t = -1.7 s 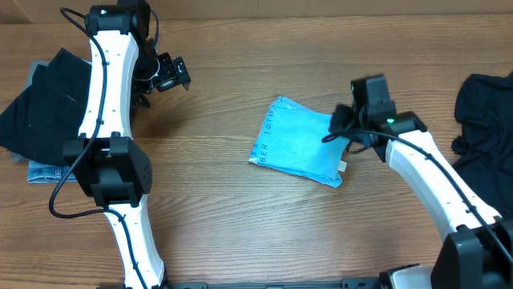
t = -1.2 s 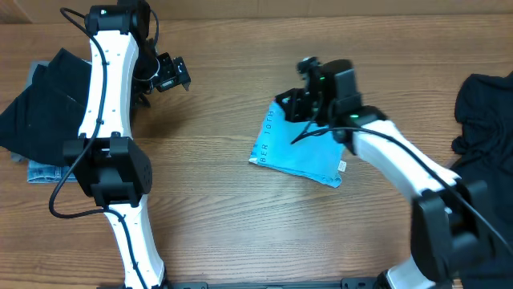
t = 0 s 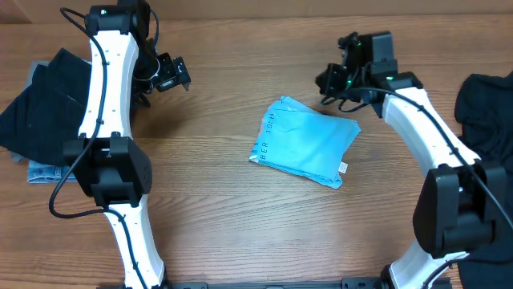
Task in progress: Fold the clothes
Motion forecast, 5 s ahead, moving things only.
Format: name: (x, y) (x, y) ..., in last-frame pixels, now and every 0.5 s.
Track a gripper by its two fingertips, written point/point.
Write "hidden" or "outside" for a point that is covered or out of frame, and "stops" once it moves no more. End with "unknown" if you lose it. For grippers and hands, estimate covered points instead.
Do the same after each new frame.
robot's right gripper: (320, 86)/(320, 86) (329, 130)/(329, 130) (317, 89)/(317, 89) (293, 122)/(293, 122) (292, 101)/(292, 101) (258, 134)/(258, 134) (267, 160)/(267, 160) (285, 146)/(285, 146) (318, 167)/(318, 167) (321, 175)/(321, 175) (352, 112)/(356, 115)

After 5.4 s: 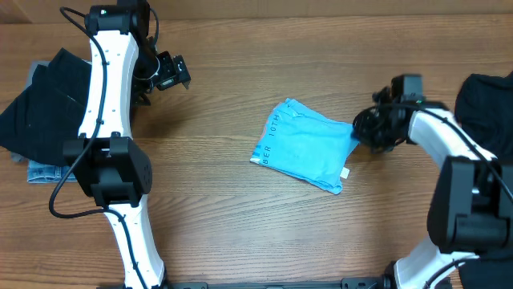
light blue folded t-shirt: (307, 146) (307, 146) (307, 146) (307, 146) (307, 146) (307, 146) (307, 146) (307, 146) (312, 149) (268, 117) (213, 76)
robot's left gripper: (152, 104)/(187, 87) (152, 104)/(187, 87) (152, 104)/(187, 87) (153, 93)/(188, 76) (169, 86)/(202, 70) (250, 94)/(285, 103) (257, 121)/(288, 132) (262, 126)/(292, 138) (275, 138)/(289, 143) (277, 144)/(278, 144) (228, 64)/(230, 64)
robot's right gripper: (354, 137)/(355, 138) (356, 143)/(356, 143) (394, 109)/(429, 127) (398, 108)/(433, 126) stops

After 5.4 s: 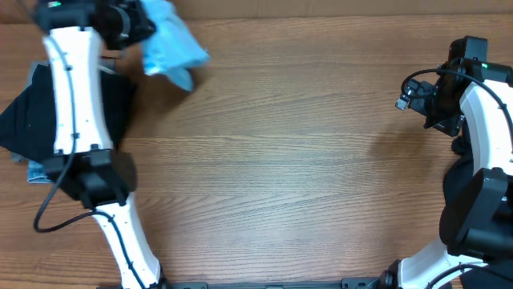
light blue folded t-shirt: (168, 43) (71, 45) (65, 70) (59, 94) (55, 106) (53, 110) stops
robot's left gripper: (146, 29)/(147, 28) (45, 44)/(46, 43) (24, 101)/(24, 100) (24, 127)/(24, 125) (17, 142)/(37, 105) (7, 108)/(8, 107) (55, 143)/(55, 143) (59, 121)/(59, 121) (50, 76)/(50, 76) (92, 92)/(92, 92) (37, 88)/(37, 88)

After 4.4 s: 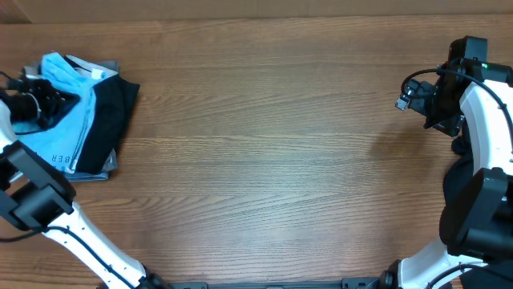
robot's left gripper: (85, 98)/(85, 98) (62, 85)/(62, 85) (19, 125)/(19, 125) (40, 164)/(40, 164) (39, 158)/(39, 158) (14, 135)/(14, 135) (40, 152)/(40, 152) (11, 125)/(11, 125) (57, 95)/(57, 95) (110, 98)/(110, 98) (82, 75)/(82, 75)

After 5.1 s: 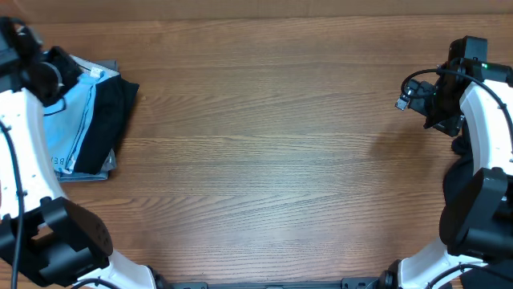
robot's left gripper: (72, 76)/(72, 76) (77, 104)/(77, 104) (109, 121)/(109, 121) (109, 70)/(109, 70) (120, 92)/(120, 92) (127, 91)/(127, 91) (76, 46)/(76, 46) (65, 75)/(66, 75) (69, 79)/(69, 79) (63, 10)/outside (81, 16)/outside

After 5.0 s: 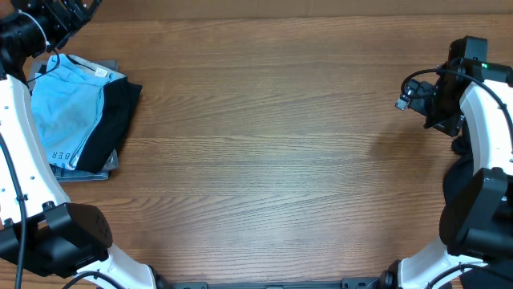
robot's right gripper: (398, 108)/(433, 126) (398, 108)/(433, 126) (398, 108)/(433, 126) (398, 108)/(433, 126) (387, 97)/(424, 113) (365, 122)/(417, 114) (436, 256)/(488, 235) (381, 184)/(424, 170) (357, 163)/(395, 150) (351, 164)/(387, 155) (348, 168)/(384, 160)

